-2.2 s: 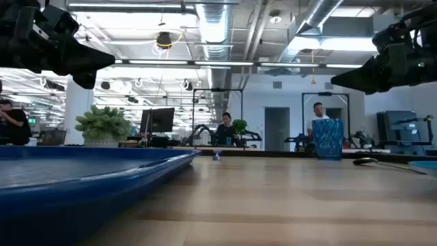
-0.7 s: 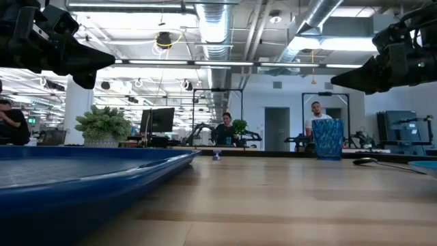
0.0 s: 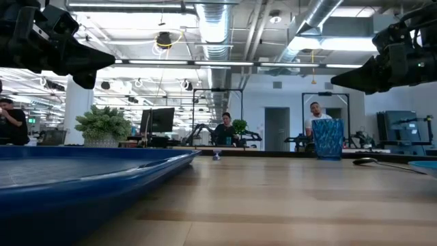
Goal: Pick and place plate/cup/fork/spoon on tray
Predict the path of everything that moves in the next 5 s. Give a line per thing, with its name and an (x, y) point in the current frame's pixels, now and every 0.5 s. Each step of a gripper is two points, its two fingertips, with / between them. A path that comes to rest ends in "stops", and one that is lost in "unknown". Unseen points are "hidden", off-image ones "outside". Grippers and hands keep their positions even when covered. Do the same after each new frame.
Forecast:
blue plastic tray: (61, 179) (61, 179) (61, 179) (61, 179) (61, 179) (61, 179) (64, 179) (69, 180) (75, 181) (126, 177) (224, 169)
robot's right gripper: (332, 82)/(332, 83) (332, 56)/(332, 59) (305, 58)/(305, 59) (256, 87)/(256, 87) (211, 119)/(215, 125) (192, 136)/(201, 147) (191, 146)/(206, 158) (184, 152)/(196, 162) (187, 160)/(194, 165) (199, 141)/(204, 144) (220, 123)/(222, 125)

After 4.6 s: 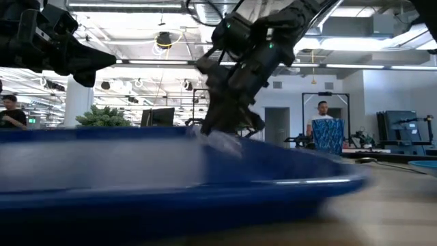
blue plastic tray: (150, 174) (242, 167) (236, 146) (212, 154) (210, 159) (209, 164) (210, 168) (212, 171) (212, 171) (214, 171) (216, 169)
robot's left gripper: (115, 63)/(115, 63) (115, 63)/(115, 63) (115, 63)/(115, 63) (116, 64)/(116, 64) (116, 67)/(116, 67) (116, 67)/(116, 67) (115, 67)/(115, 67) (112, 64)/(112, 64) (114, 70)/(114, 70) (119, 80)/(119, 80) (123, 81)/(123, 81)
robot's right gripper: (203, 132)/(207, 135) (219, 123)/(221, 125) (203, 97)/(204, 98) (171, 116)/(172, 117) (159, 133)/(160, 133) (162, 139)/(163, 140) (161, 136)/(164, 136) (209, 103)/(209, 103) (257, 147)/(257, 147) (274, 168)/(274, 168) (275, 169)/(275, 170)

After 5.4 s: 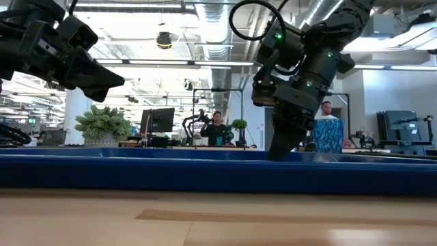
robot's left gripper: (123, 82)/(123, 82) (125, 83)/(125, 83) (127, 84)/(127, 84) (126, 85)/(126, 85) (113, 108)/(113, 108) (104, 166)/(104, 166) (108, 172)/(108, 172) (103, 155)/(103, 155) (111, 100)/(111, 100) (116, 79)/(116, 79) (117, 77)/(117, 77)
robot's right gripper: (278, 171)/(278, 171) (283, 174)/(283, 174) (280, 157)/(280, 158) (245, 140)/(246, 140) (253, 121)/(253, 121) (259, 111)/(258, 111) (258, 110)/(258, 110) (256, 107)/(256, 107) (315, 88)/(315, 88) (402, 147)/(413, 146) (392, 162)/(407, 161)

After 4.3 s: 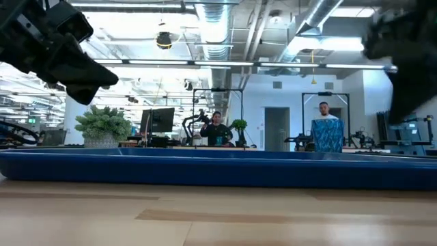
metal spoon: hidden hidden hidden hidden hidden (314, 91) (229, 56) (178, 129) (157, 158) (157, 158) (163, 154)
robot's left gripper: (116, 81)/(116, 81) (117, 78)/(117, 78) (117, 77)/(117, 77) (118, 73)/(118, 73) (118, 72)/(118, 72) (123, 49)/(123, 49) (170, 26)/(169, 24) (196, 54)/(192, 42) (140, 130)/(138, 128) (135, 159)/(132, 159) (143, 156)/(143, 156)
robot's right gripper: (387, 125)/(389, 126) (392, 159)/(410, 159) (392, 170)/(404, 170) (398, 170)/(401, 170) (399, 157)/(402, 157) (325, 96)/(325, 98) (241, 42)/(241, 44) (231, 56)/(231, 58) (233, 79)/(233, 80) stops

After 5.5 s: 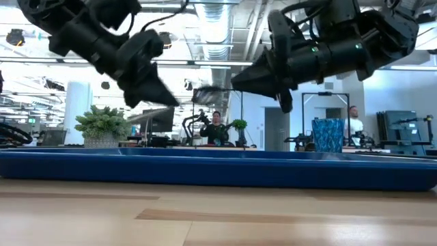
metal spoon: (176, 106) (201, 44) (205, 38) (205, 38) (204, 38) (206, 38) (244, 46) (302, 103) (322, 138) (326, 149) (318, 159)
robot's left gripper: (179, 104)/(179, 104) (205, 43)/(205, 43) (206, 38)/(206, 38) (206, 38)/(206, 38) (206, 37)/(206, 37) (205, 41)/(205, 39) (200, 44)/(199, 34) (184, 36)/(182, 29) (182, 33)/(180, 27) stops
robot's right gripper: (231, 79)/(233, 85) (211, 33)/(215, 48) (209, 30)/(210, 35) (207, 29)/(210, 37) (206, 28)/(207, 35) (207, 30)/(208, 31) (242, 29)/(242, 29) (303, 103)/(303, 103) (318, 133)/(318, 133) (320, 146)/(322, 149) (324, 154)/(329, 160)

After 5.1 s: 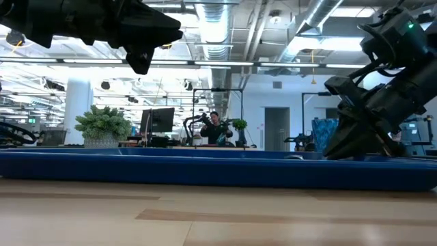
metal spoon: (315, 161) (315, 161) (315, 161) (314, 161) (313, 161) (312, 161) (311, 161) (306, 161) (293, 160) (277, 159) (261, 158)
robot's left gripper: (182, 33)/(180, 27) (179, 48)/(178, 42) (166, 62)/(165, 58) stops
robot's right gripper: (323, 154)/(329, 160) (324, 126)/(330, 129) (323, 155)/(337, 153) (326, 170)/(333, 168) (334, 162)/(335, 162) (323, 143)/(326, 143) (298, 158)/(310, 156) (303, 162)/(308, 160) (295, 155)/(296, 155) (251, 154)/(251, 154) (254, 157)/(260, 158)

